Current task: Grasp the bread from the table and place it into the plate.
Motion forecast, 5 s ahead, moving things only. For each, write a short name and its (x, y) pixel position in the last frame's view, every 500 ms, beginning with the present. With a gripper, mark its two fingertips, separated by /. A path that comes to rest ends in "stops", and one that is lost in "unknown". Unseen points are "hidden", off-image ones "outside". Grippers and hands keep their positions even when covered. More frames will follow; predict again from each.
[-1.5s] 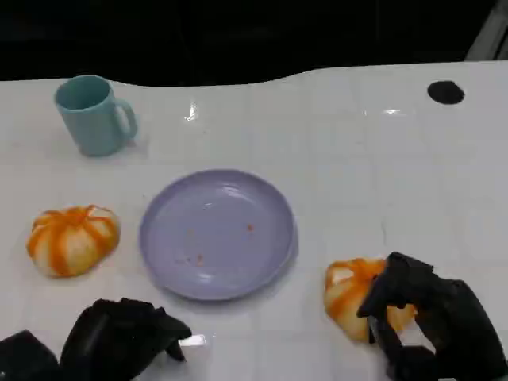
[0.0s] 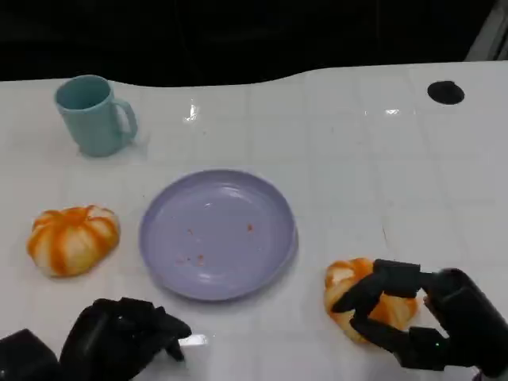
orange-striped bread roll: (370, 300) (370, 300) (370, 300) (370, 300) (369, 300) (366, 295) (361, 285) (346, 267) (323, 243) (300, 219) (263, 219)
right gripper: (352, 321)/(333, 310) (371, 342)/(326, 276) (388, 363)/(331, 274) (383, 352)/(330, 265) (379, 344)/(332, 264) (374, 339)/(332, 268) (363, 322)/(334, 265) (346, 302)/(323, 251) (325, 279)/(304, 229) (304, 257)/(285, 206) (268, 257)/(245, 207)

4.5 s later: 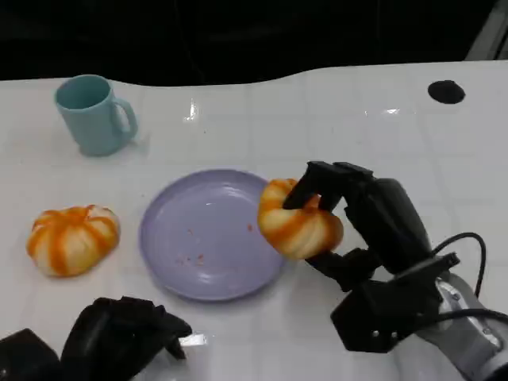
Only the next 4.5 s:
orange-striped bread roll: (300, 219) (263, 219) (234, 218) (206, 210) (187, 234) (183, 254) stops
right gripper: (304, 257)/(285, 206) (268, 257)/(245, 207) (240, 256)/(212, 206) (223, 248)/(194, 186) (220, 243)/(193, 174) (229, 248)/(204, 176) (253, 261)/(231, 192) (292, 257)/(271, 225) (338, 294)/(329, 289) (357, 321)/(348, 317)

